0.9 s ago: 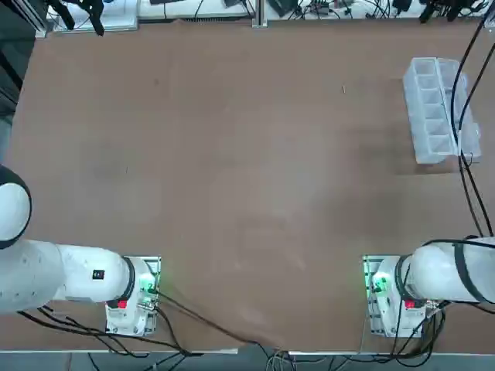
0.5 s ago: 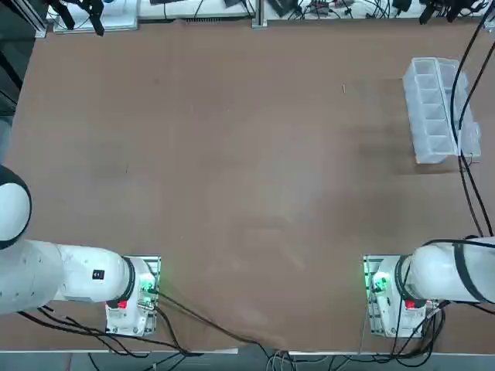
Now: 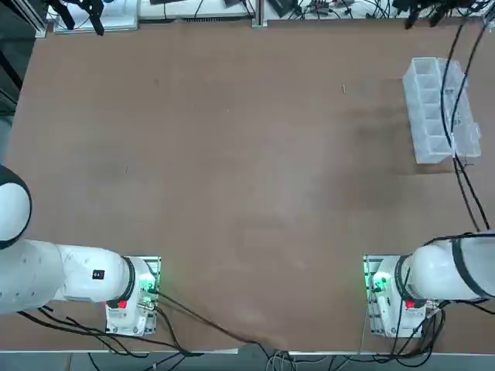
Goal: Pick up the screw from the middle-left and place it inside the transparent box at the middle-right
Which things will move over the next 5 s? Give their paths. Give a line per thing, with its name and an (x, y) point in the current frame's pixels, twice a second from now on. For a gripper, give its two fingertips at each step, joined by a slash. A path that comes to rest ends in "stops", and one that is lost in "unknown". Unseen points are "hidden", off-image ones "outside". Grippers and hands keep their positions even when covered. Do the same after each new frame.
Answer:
right gripper: (408, 29)/(432, 26) (373, 48)/(394, 46) (357, 66)/(376, 64) (348, 78)/(365, 77) (345, 85)/(360, 83) (340, 88)/(354, 87) (336, 89)/(349, 88) stops

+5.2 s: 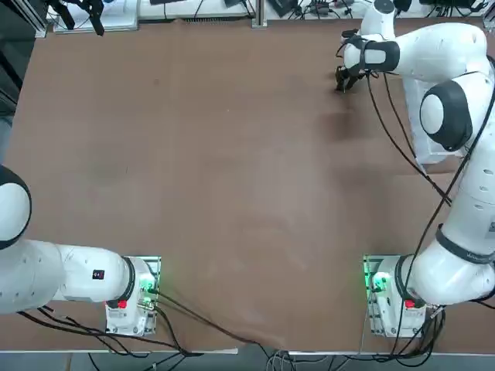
small metal screw: (343, 89) (343, 90) (343, 90) (345, 89) (358, 83) (393, 79) (428, 75) (433, 86) (431, 93) (430, 94) hidden
right gripper: (339, 90)/(347, 89) (340, 90)/(346, 89) (341, 90)/(345, 90) (342, 89)/(346, 88) (355, 82)/(359, 82) (391, 78)/(394, 78) (426, 73)/(429, 74) (432, 85)/(435, 86) (430, 91)/(433, 92) (429, 87)/(433, 89) (432, 73)/(435, 74)

